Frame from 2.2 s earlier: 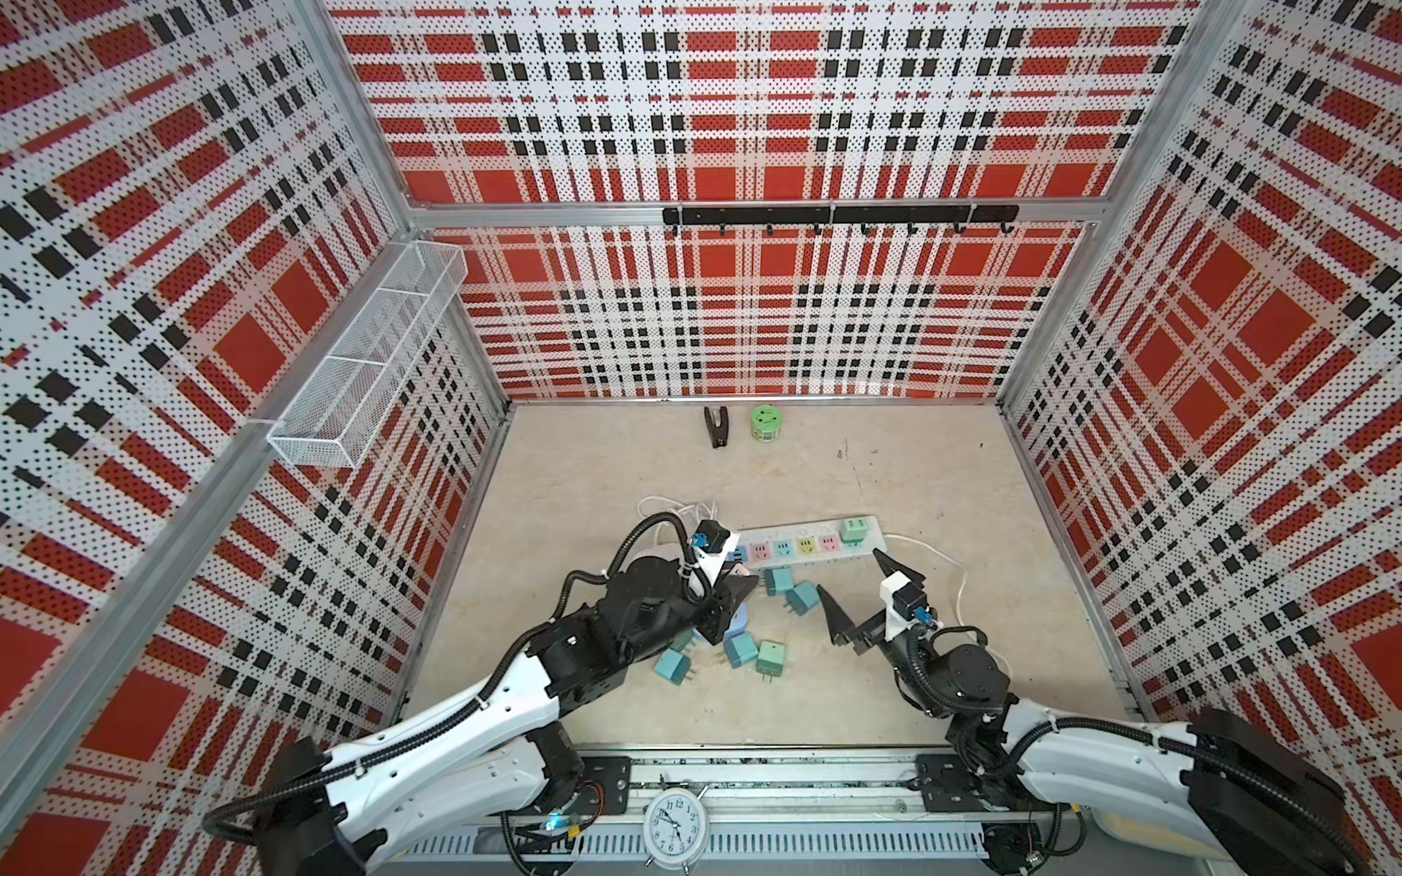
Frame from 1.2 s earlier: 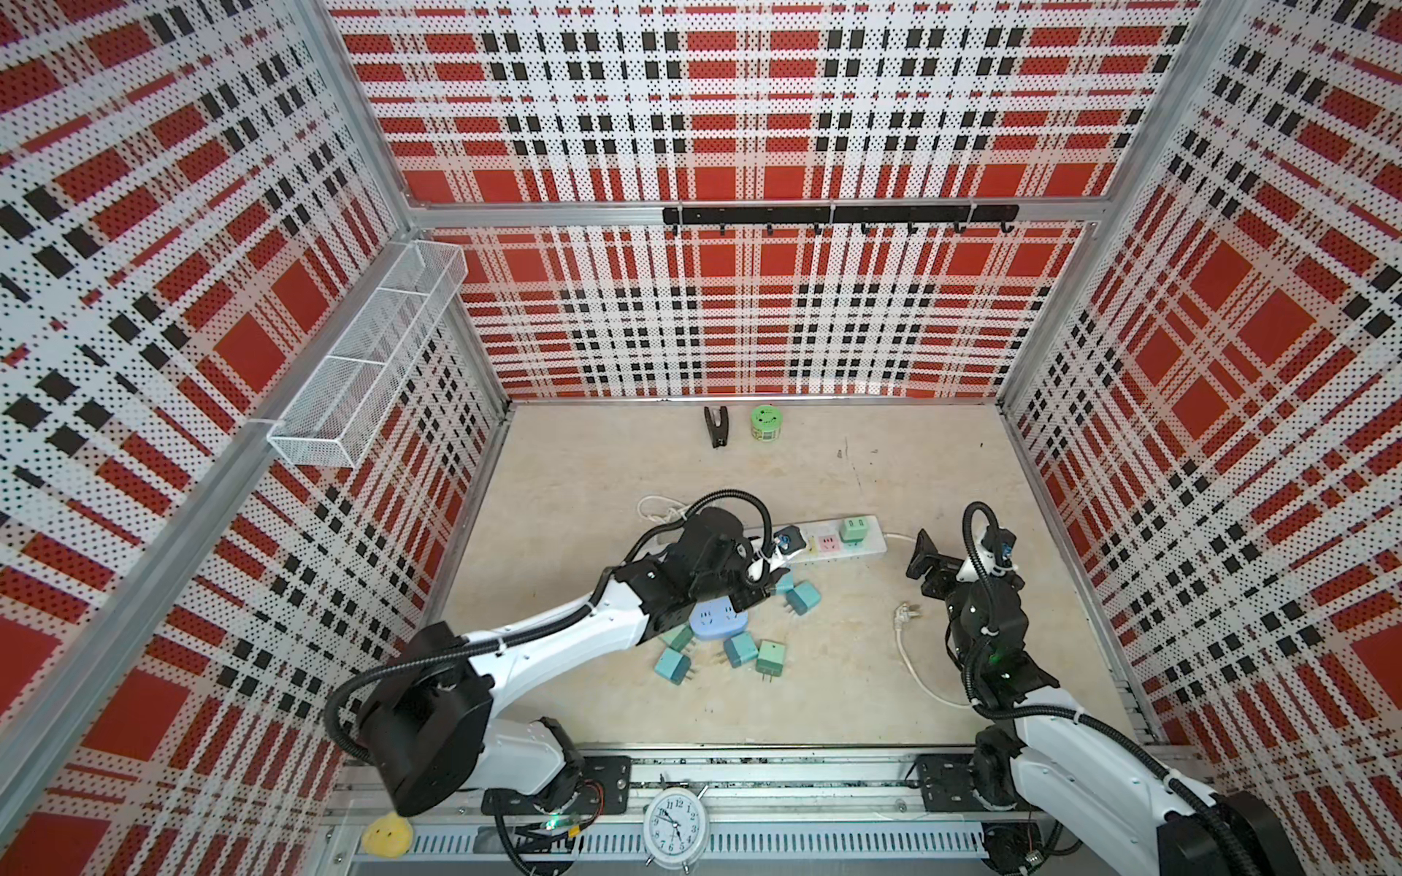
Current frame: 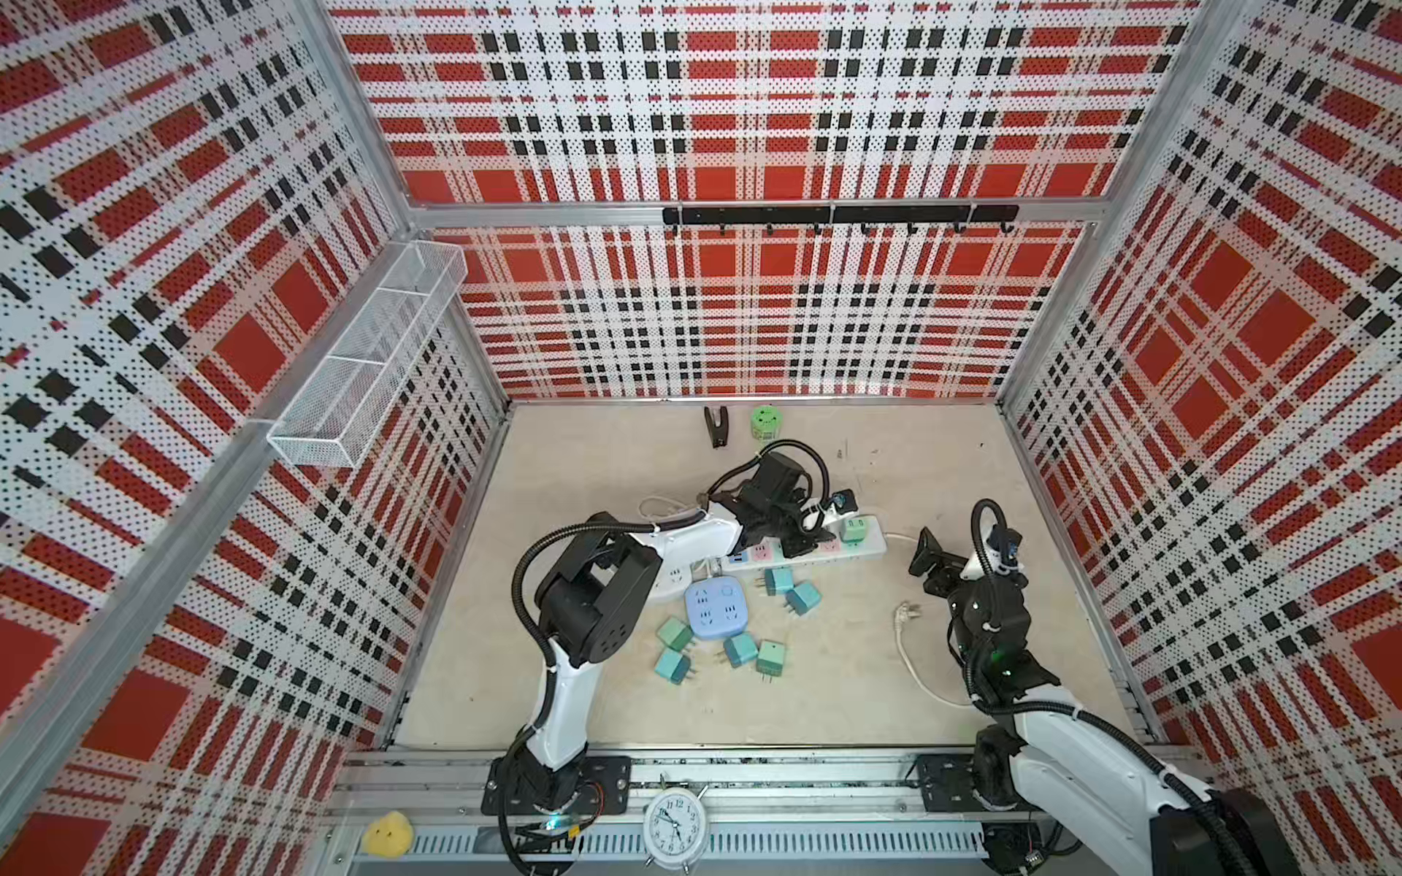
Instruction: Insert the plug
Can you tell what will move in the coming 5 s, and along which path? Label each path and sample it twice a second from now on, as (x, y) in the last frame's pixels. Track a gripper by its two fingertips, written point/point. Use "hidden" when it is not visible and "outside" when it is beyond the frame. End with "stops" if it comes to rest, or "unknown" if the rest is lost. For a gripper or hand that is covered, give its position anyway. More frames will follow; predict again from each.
robot's left gripper: (831, 523)/(834, 536) (835, 525)/(837, 539) (841, 524)/(843, 537) (842, 526)/(844, 539) (842, 525)/(845, 537) (842, 528)/(846, 540) (850, 530)/(856, 541) (849, 530)/(855, 540) (849, 530)/(855, 541) (840, 528)/(854, 559) (822, 514)/(844, 563)

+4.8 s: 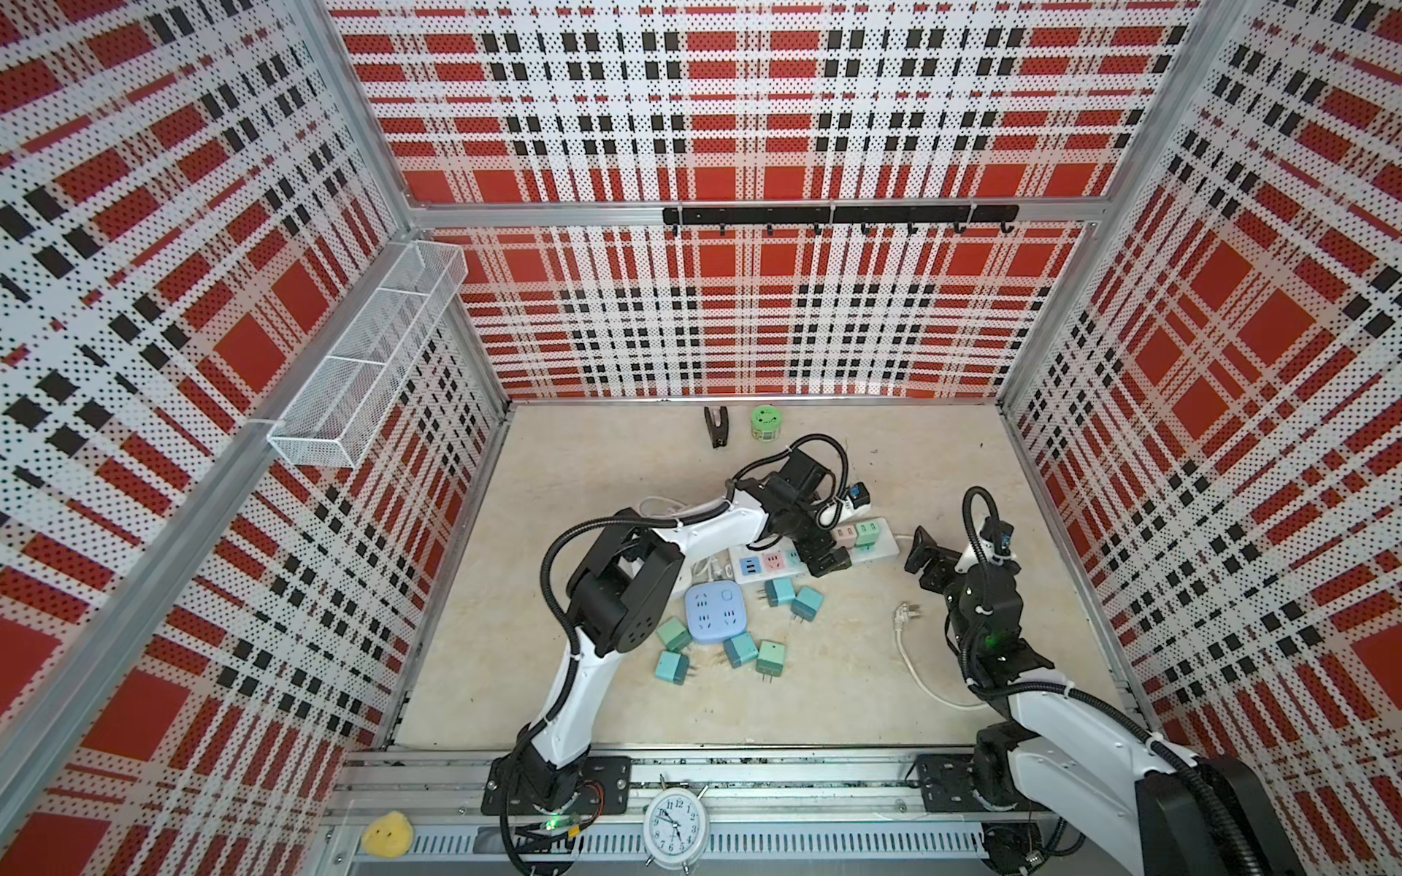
robot's left gripper: (830, 521)/(849, 565) (766, 520)/(803, 572) (620, 563)/(676, 579) (587, 572)/(641, 567) (592, 566)/(646, 562) (595, 569)/(649, 566) (598, 570)/(652, 567) (602, 568)/(656, 566) (600, 567)/(654, 565) (596, 567)/(650, 564) (612, 564)/(666, 566)
robot's right gripper: (921, 529)/(972, 545) (901, 527)/(949, 533) (856, 544)/(890, 544) (796, 589)/(832, 581) (797, 596)/(834, 588) (791, 602)/(827, 593) (815, 610)/(848, 604) (812, 614)/(848, 605) (805, 605)/(835, 597) (813, 605)/(833, 600) (818, 597)/(838, 588)

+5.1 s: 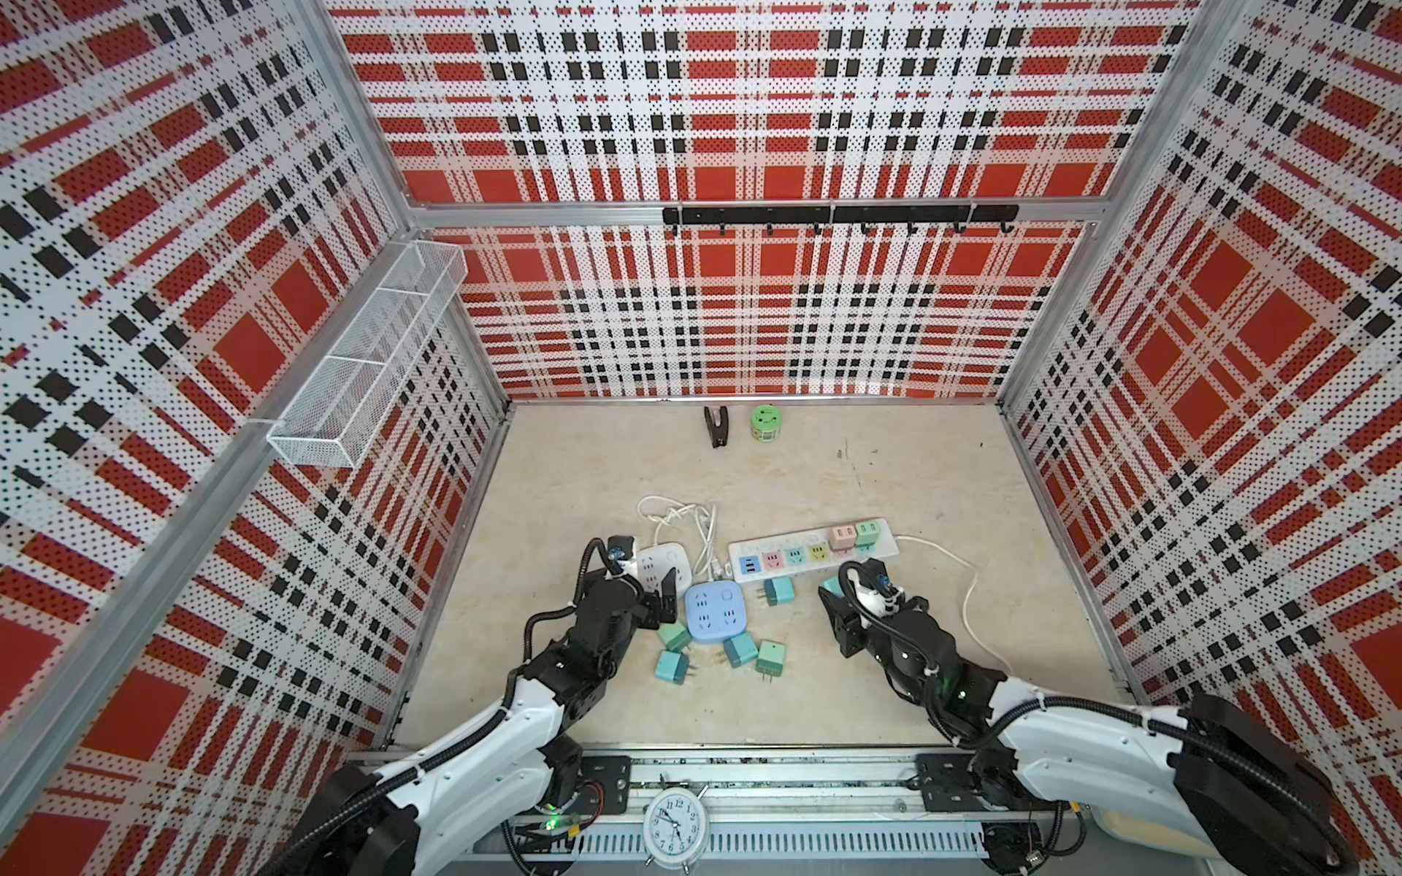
robot's left gripper: (620, 566)/(672, 572) (694, 537)/(734, 558) (769, 562)/(803, 597) (801, 572)/(829, 603) (814, 587)/(831, 607) (820, 584)/(830, 595) (766, 554)/(777, 566) (774, 570)/(782, 585) (801, 544)/(807, 558) (821, 533)/(825, 546) (823, 532)/(827, 545)
robot's right gripper: (821, 589)/(840, 579) (817, 590)/(835, 572) (806, 603)/(821, 580) (800, 610)/(815, 586) (798, 608)/(812, 585) (800, 605)/(829, 568) (848, 562)/(905, 537) (932, 536)/(986, 551) (918, 540)/(970, 554) stops

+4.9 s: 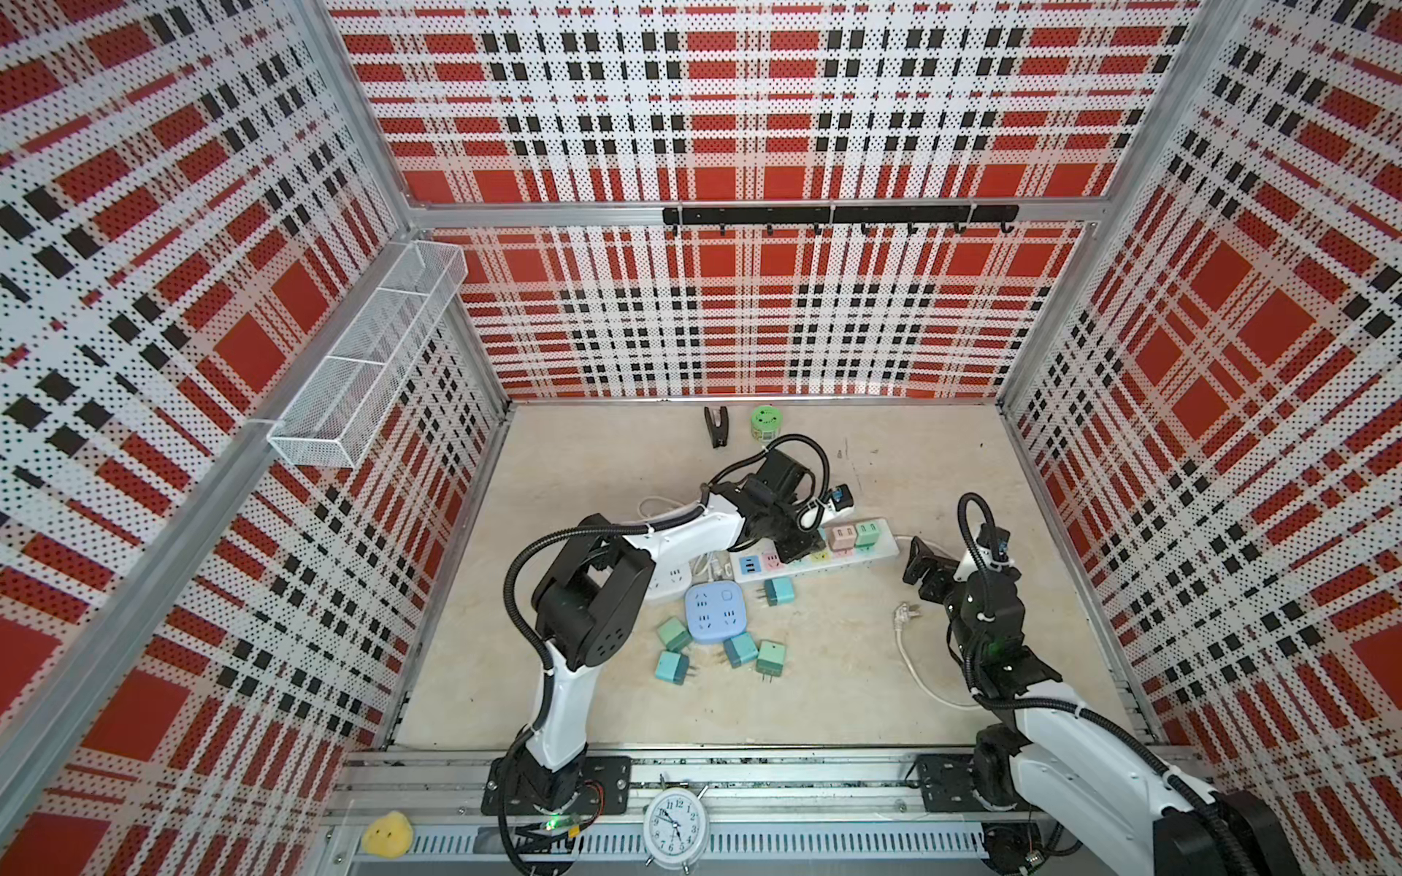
robot's left gripper: (819, 533)/(824, 546) (825, 533)/(829, 545) (825, 535)/(830, 547) (826, 535)/(830, 547) (826, 536)/(830, 548) (824, 532)/(831, 550) (808, 530)/(824, 575) (769, 555)/(796, 611) (667, 549)/(717, 576) (634, 564)/(686, 578) (649, 561)/(700, 577)
robot's right gripper: (917, 539)/(969, 553) (917, 539)/(968, 553) (916, 539)/(968, 553) (916, 539)/(968, 553) (915, 540)/(967, 554) (914, 541)/(966, 554) (912, 541)/(963, 553) (904, 543)/(951, 552) (847, 544)/(888, 543) (771, 588)/(811, 574) (761, 590)/(804, 574)

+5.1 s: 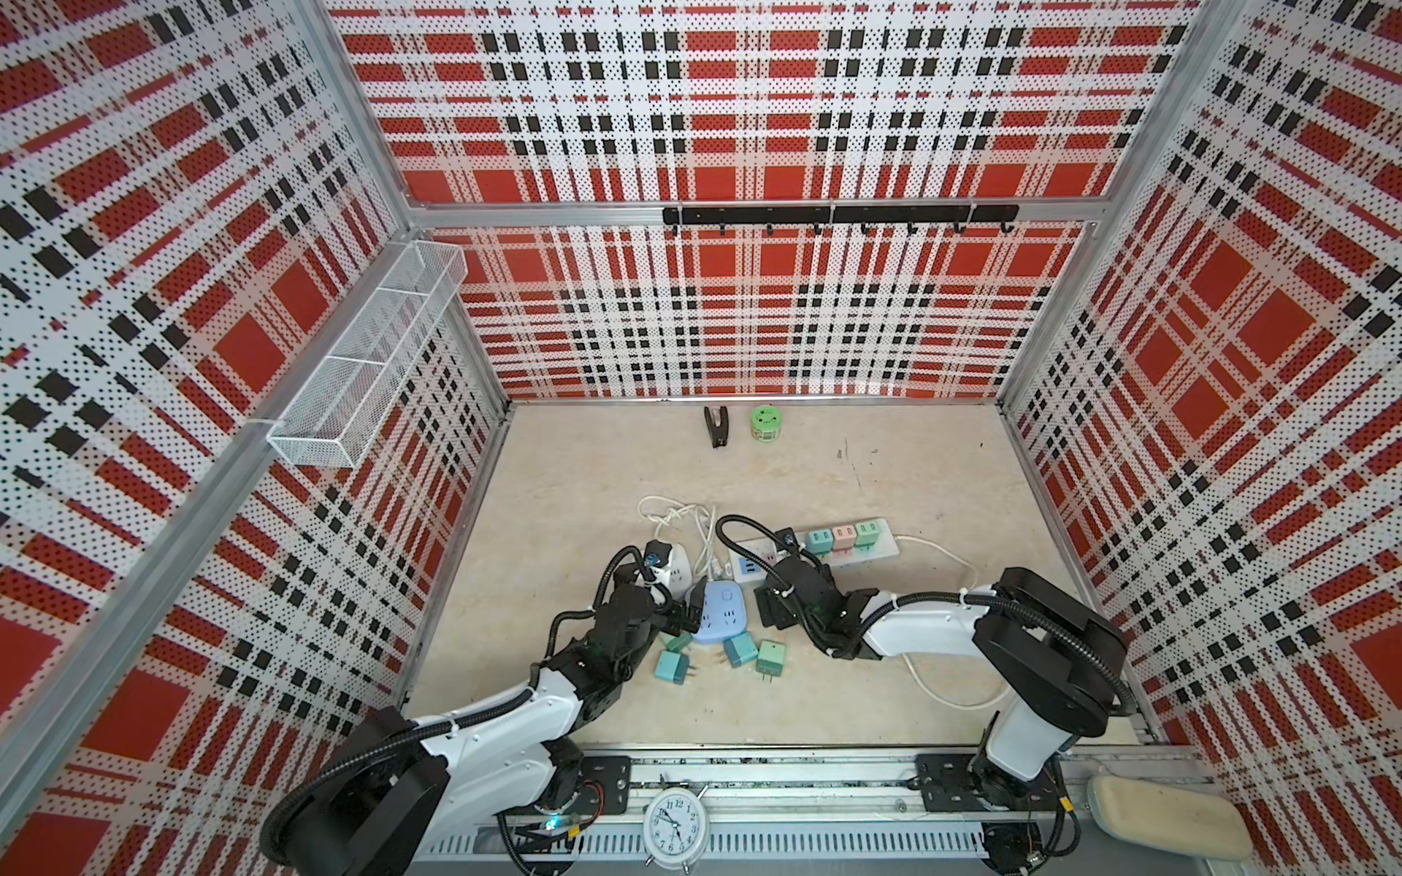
teal plug: hidden hidden (799, 585) (802, 585) hidden hidden hidden hidden hidden (829, 590) (841, 582)
robot's right gripper: (761, 590)/(804, 574) (765, 597)/(810, 582) (801, 608)/(848, 597) (784, 594)/(831, 584) (777, 588)/(823, 579) (808, 603)/(852, 596) (801, 602)/(843, 593) (793, 590)/(820, 583) (802, 594)/(821, 589) (819, 584)/(838, 576) (835, 582)/(855, 570)

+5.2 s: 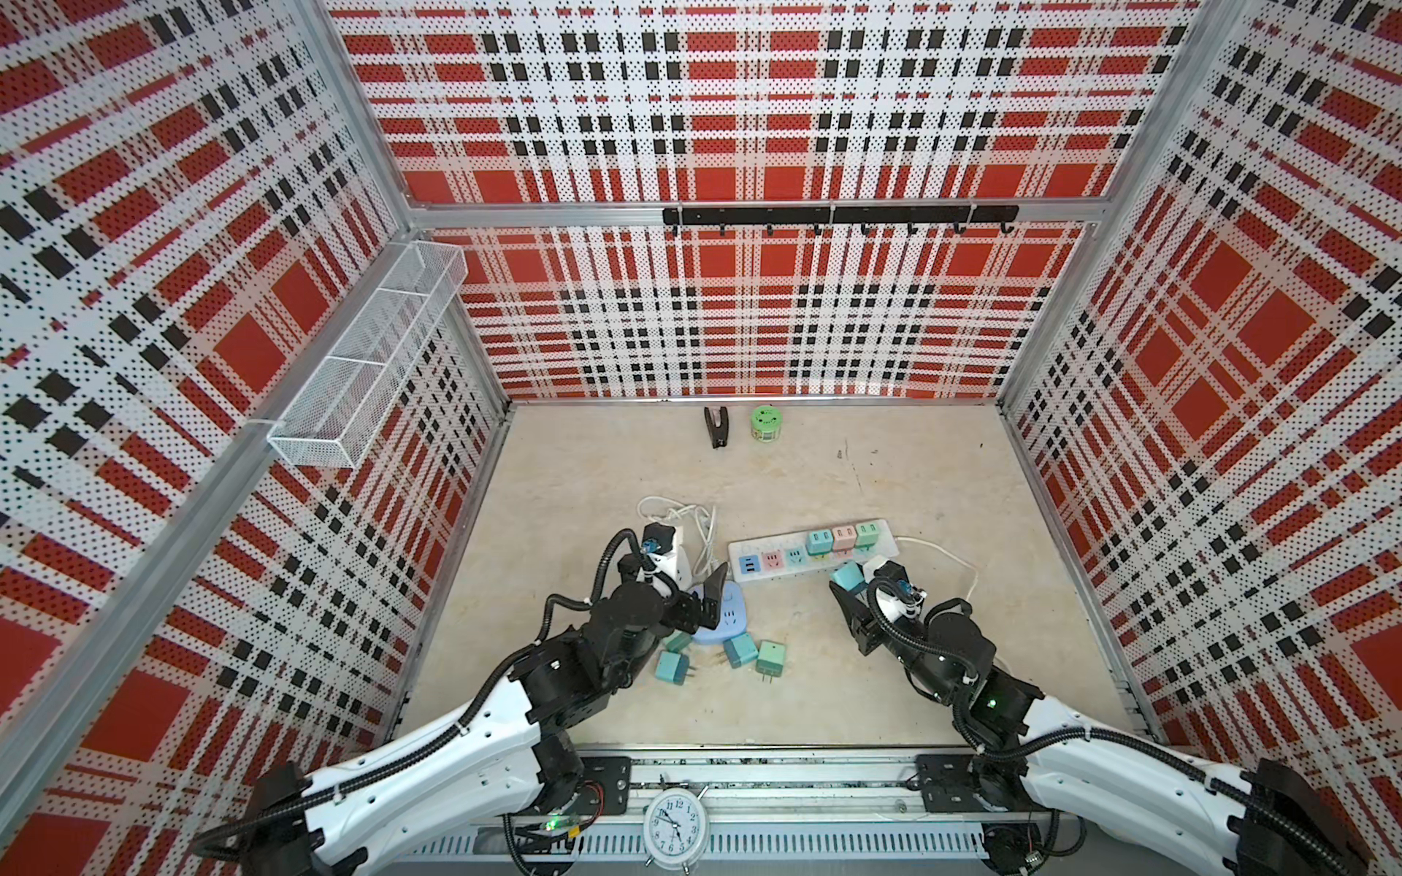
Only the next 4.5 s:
teal plug: (846, 578) (825, 593) (811, 603) (806, 603) (804, 602) (802, 602) hidden hidden hidden hidden
robot's left gripper: (668, 548)/(725, 566) (718, 569)/(768, 604) (745, 574)/(793, 616) (758, 572)/(805, 615) (783, 580)/(822, 617) (796, 591)/(818, 613) (803, 588)/(814, 598) (778, 568)/(788, 579) (763, 564)/(771, 578) (765, 559)/(771, 573)
robot's right gripper: (831, 582)/(850, 568) (807, 610)/(822, 590) (797, 614)/(812, 593) (790, 621)/(804, 597) (787, 620)/(800, 596) (783, 619)/(796, 595) (781, 615)/(804, 578) (815, 589)/(863, 553) (914, 545)/(972, 549) (911, 546)/(962, 556)

